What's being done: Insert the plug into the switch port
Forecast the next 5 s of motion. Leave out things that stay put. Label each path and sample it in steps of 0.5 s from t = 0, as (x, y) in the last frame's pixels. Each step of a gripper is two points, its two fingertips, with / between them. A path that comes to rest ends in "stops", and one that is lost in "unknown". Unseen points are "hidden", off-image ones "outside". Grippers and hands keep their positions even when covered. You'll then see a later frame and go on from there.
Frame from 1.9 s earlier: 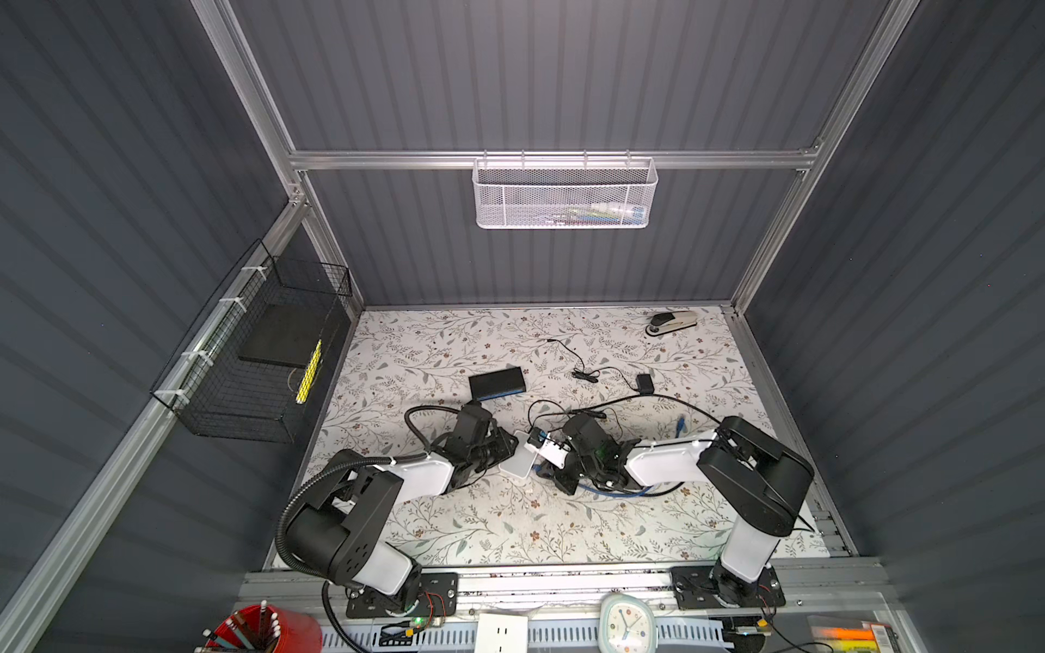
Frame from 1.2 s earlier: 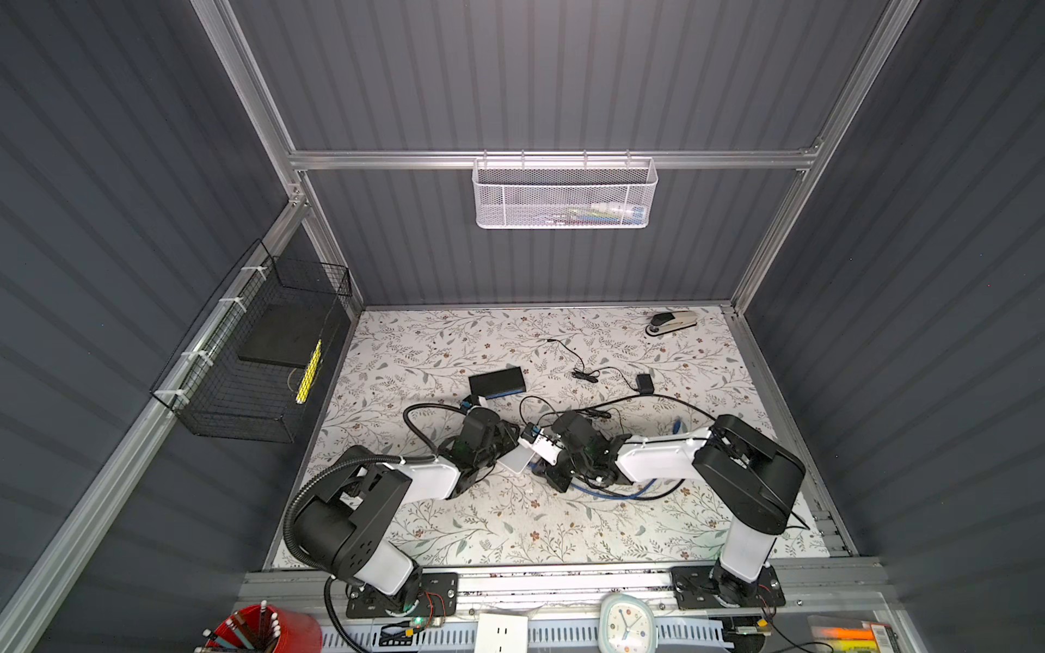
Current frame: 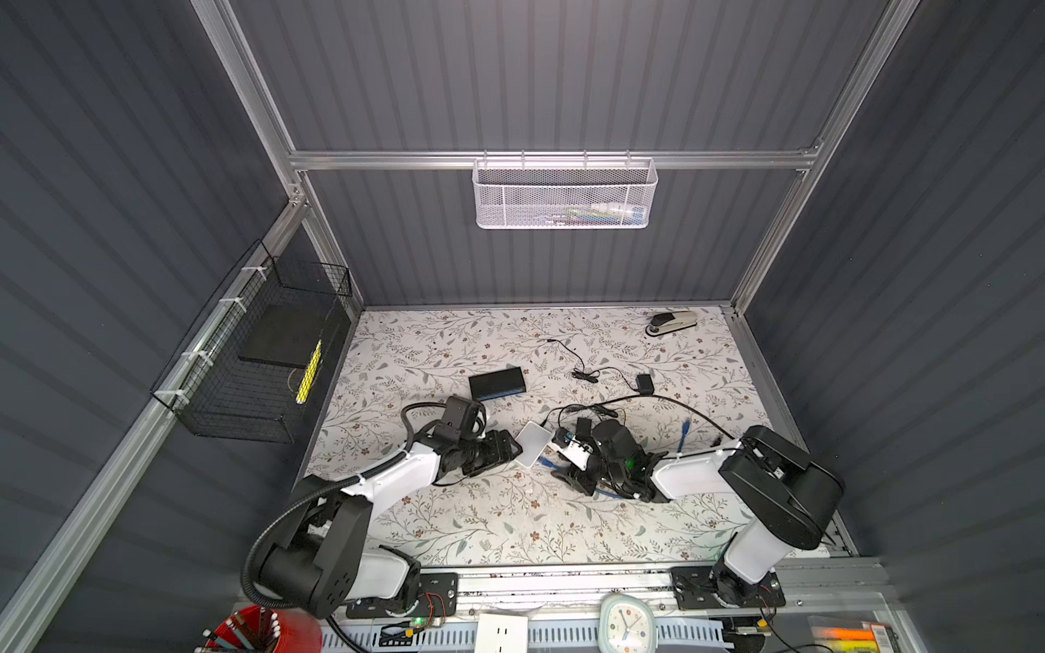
robot's left gripper: (497, 461)/(521, 450) (511, 447)/(528, 441) (517, 443)/(526, 441) (522, 439)/(531, 438) (519, 435)/(528, 433) (522, 436)/(536, 435) (503, 475)/(533, 477) (499, 449)/(530, 466) (503, 456)/(535, 480) (513, 446)/(542, 472) (523, 440)/(545, 460)
robot's right gripper: (553, 471)/(560, 455) (548, 471)/(552, 460) (548, 462)/(550, 459) (545, 460)/(547, 457) (544, 448)/(546, 445) (550, 453)/(551, 451) (556, 465)/(560, 457) (568, 462)/(574, 449) (578, 493)/(595, 460) (570, 481)/(580, 461) (562, 467)/(569, 451)

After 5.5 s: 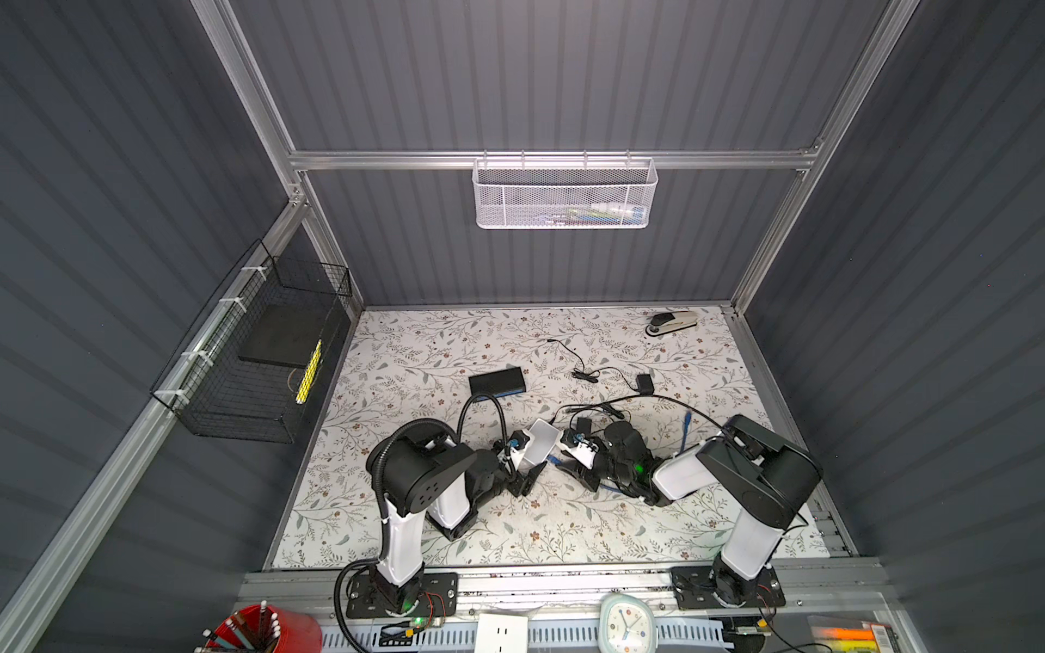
small white network switch: (539, 441) (540, 439) (542, 436) (544, 434) (545, 436) (547, 436) (547, 433) (550, 426) (552, 421) (553, 420) (553, 429)
robot's left gripper: (523, 443)/(545, 463) (523, 444)/(543, 462) (525, 440)/(547, 460) (527, 437)/(548, 456) (528, 439)/(548, 457) (529, 439)/(549, 457) (530, 438)/(550, 457) (536, 430)/(555, 448) (536, 429)/(556, 446) (534, 422)/(556, 437) (539, 433)/(560, 449)
robot's right gripper: (558, 463)/(563, 451) (556, 461)/(559, 453) (557, 455)/(559, 450) (557, 454)/(559, 450) (558, 457)/(562, 450) (561, 460)/(567, 452) (559, 456)/(560, 454) (561, 445)/(563, 443) (563, 442)/(564, 440) (560, 433)/(561, 431) (567, 449)/(569, 447)

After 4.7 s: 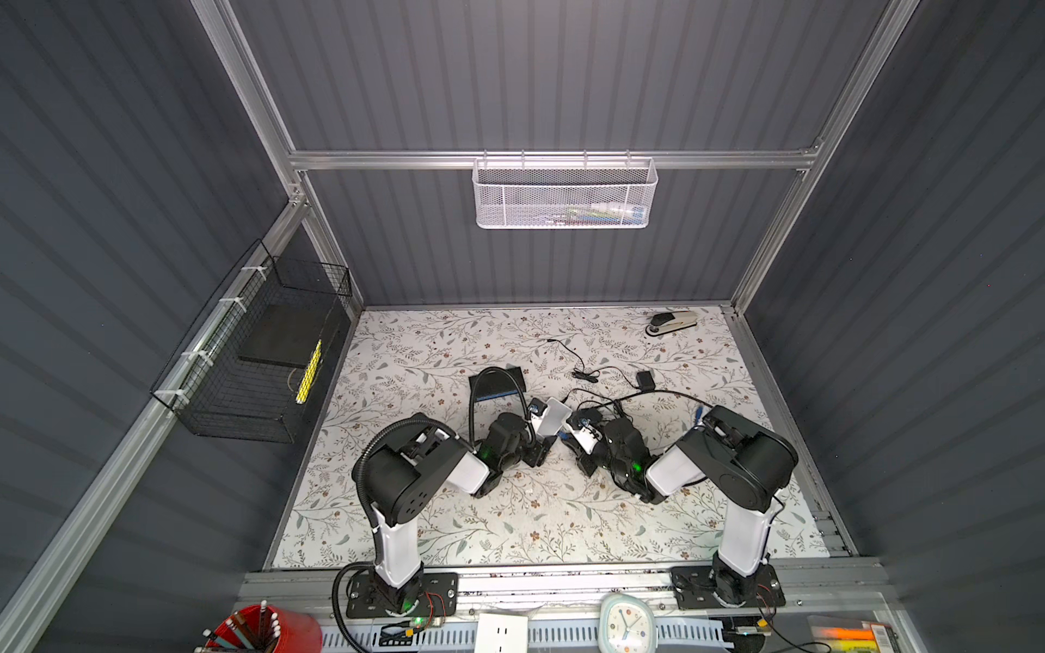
small white network switch: (554, 420) (552, 436) (553, 438) (553, 440) (569, 452) (589, 465) (601, 473) stops
black network switch with blue ports: (496, 384) (496, 384) (496, 384) (496, 384) (496, 384) (496, 384) (497, 384) (498, 386) (500, 395) (511, 435) (518, 459)
blue ethernet cable: (653, 470) (651, 478) (654, 479) (656, 480) (673, 488) (693, 497) (705, 503) stops
black ethernet cable: (671, 478) (669, 483) (671, 483) (672, 483) (688, 490) (707, 498) (718, 503) stops
black power adapter with thin cord: (589, 418) (589, 418) (589, 418) (589, 418) (605, 426) (624, 435) (635, 441) stops
robot's left gripper: (536, 426)/(557, 442) (532, 441)/(557, 460) (504, 434)/(539, 448) (529, 432)/(556, 430) (587, 452)/(613, 455) (490, 344)/(530, 357) (485, 366)/(503, 396) (488, 377)/(501, 406) (489, 388)/(504, 403) (505, 459)/(531, 467) (482, 423)/(524, 422)
robot's right gripper: (563, 439)/(564, 437) (566, 454)/(568, 451) (573, 477)/(585, 456) (622, 427)/(638, 416) (648, 428)/(663, 423) (640, 409)/(648, 407) (636, 397)/(647, 394) (641, 364)/(652, 361) (642, 370)/(653, 368) (619, 383)/(635, 377) (580, 359)/(597, 353)

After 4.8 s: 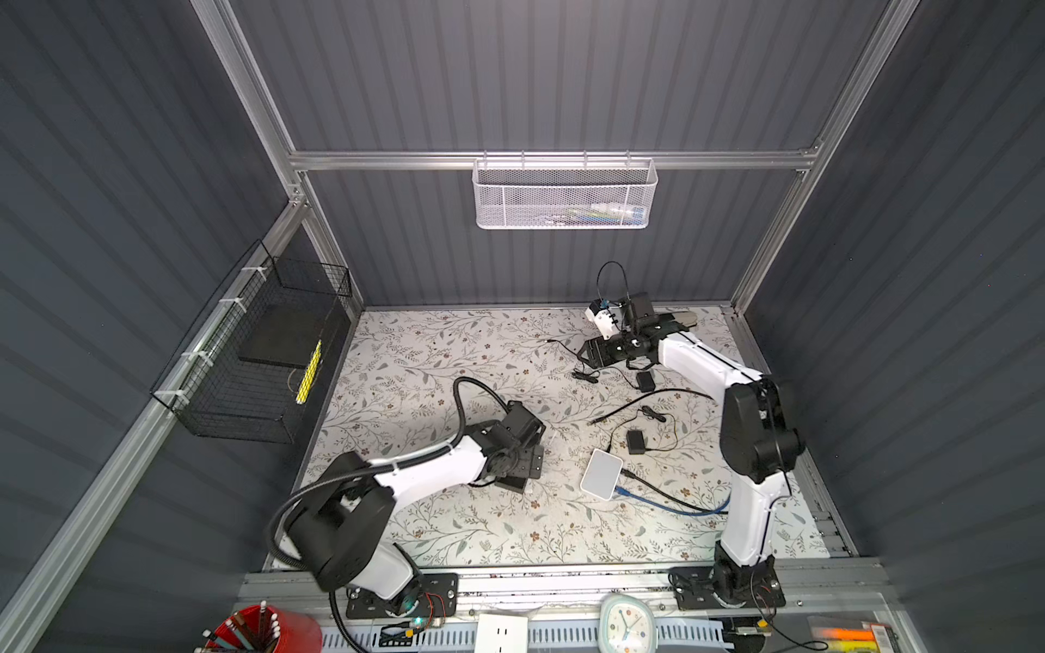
black network switch with blue ports: (518, 459) (518, 459) (518, 459) (518, 459) (518, 459) (518, 459) (518, 459) (524, 454) (558, 389) (570, 389) (522, 472)
black power adapter with thin cord: (645, 380) (645, 380) (645, 380) (602, 388) (592, 401) (631, 422) (669, 444) stops
robot's left gripper: (495, 455)/(535, 461) (467, 422)/(509, 417) (469, 418)/(510, 412) (471, 407)/(496, 380) (519, 377)/(526, 350) (510, 397)/(543, 382) (490, 467)/(530, 477) (518, 443)/(540, 456) (561, 377)/(565, 411) (576, 372)/(574, 411) (529, 459)/(523, 488)
robot's right gripper: (580, 354)/(597, 348) (575, 371)/(589, 361) (583, 376)/(592, 368) (594, 364)/(596, 362) (603, 381)/(605, 379) (610, 388)/(612, 386) (634, 386)/(636, 385) (636, 388)/(639, 387) (650, 381)/(652, 380) stops

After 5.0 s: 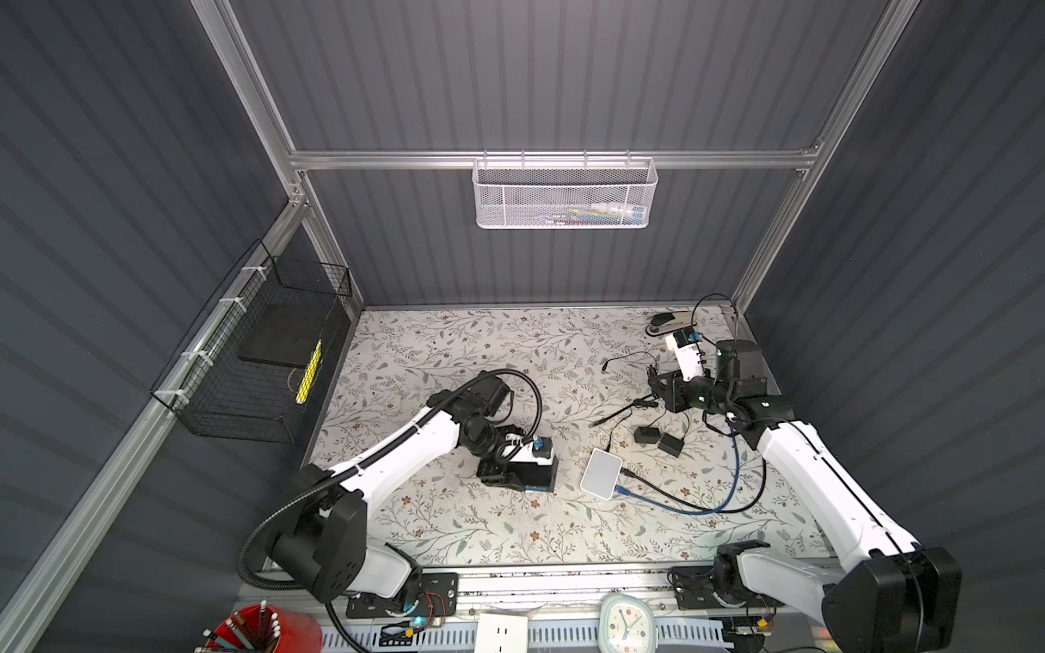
black network switch with blue ports: (522, 472) (510, 469) (508, 467) (508, 467) (508, 467) (508, 467) (508, 467) (508, 467) (513, 406) (514, 394) (514, 388)
robot's left gripper: (529, 459)/(523, 488) (513, 463)/(506, 489) (514, 405)/(524, 448) (487, 395)/(526, 413) (478, 396)/(517, 398) (457, 440)/(488, 414) (449, 466)/(467, 427) (446, 469)/(462, 429) (471, 430)/(478, 397) (507, 400)/(514, 374) (518, 394)/(522, 382)
robot's right gripper: (651, 378)/(654, 378) (649, 382)/(651, 381) (619, 406)/(621, 405) (614, 424)/(619, 427) (620, 415)/(635, 415) (548, 466)/(549, 425) (515, 477)/(523, 440) (516, 480)/(522, 453) (522, 426)/(531, 405) (524, 405)/(536, 389) (521, 403)/(535, 389)

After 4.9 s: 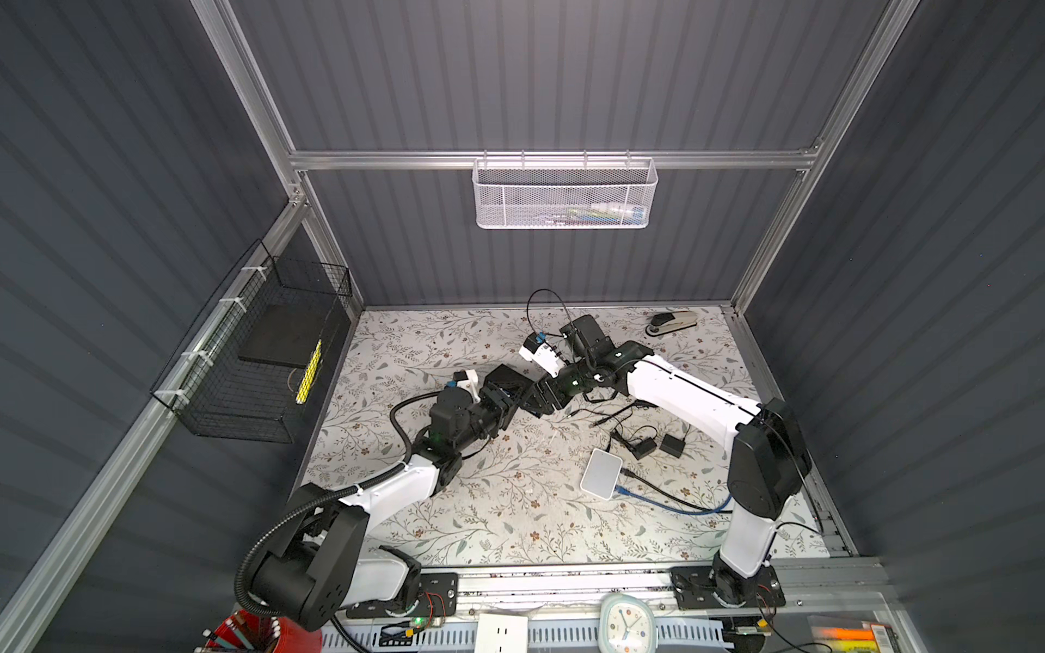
black network switch with blue ports: (514, 389) (514, 384) (488, 379) (485, 389) (482, 395) (480, 381) (479, 339) (491, 317) (523, 327) (537, 332) (539, 334)
black power adapter with thin cord: (643, 447) (643, 447) (643, 447) (643, 447) (643, 447) (640, 446) (632, 442) (624, 439) (618, 439) stops
robot's left gripper: (518, 397)/(522, 383) (520, 387)/(521, 379) (490, 381)/(491, 373) (486, 400)/(486, 392) (482, 398)/(483, 390) (479, 397)/(479, 390) (477, 368)/(477, 361) (508, 312)/(506, 305) (532, 330)/(532, 323) (539, 335)/(540, 328) (541, 337)/(542, 329)
robot's right gripper: (521, 403)/(535, 389) (520, 399)/(535, 385) (590, 403)/(601, 366) (585, 412)/(582, 393) (578, 416)/(575, 402) (576, 410)/(576, 406) (579, 375)/(579, 374) (589, 372)/(590, 371) (581, 368)/(582, 367) (570, 368)/(571, 367) (569, 365)/(570, 364)

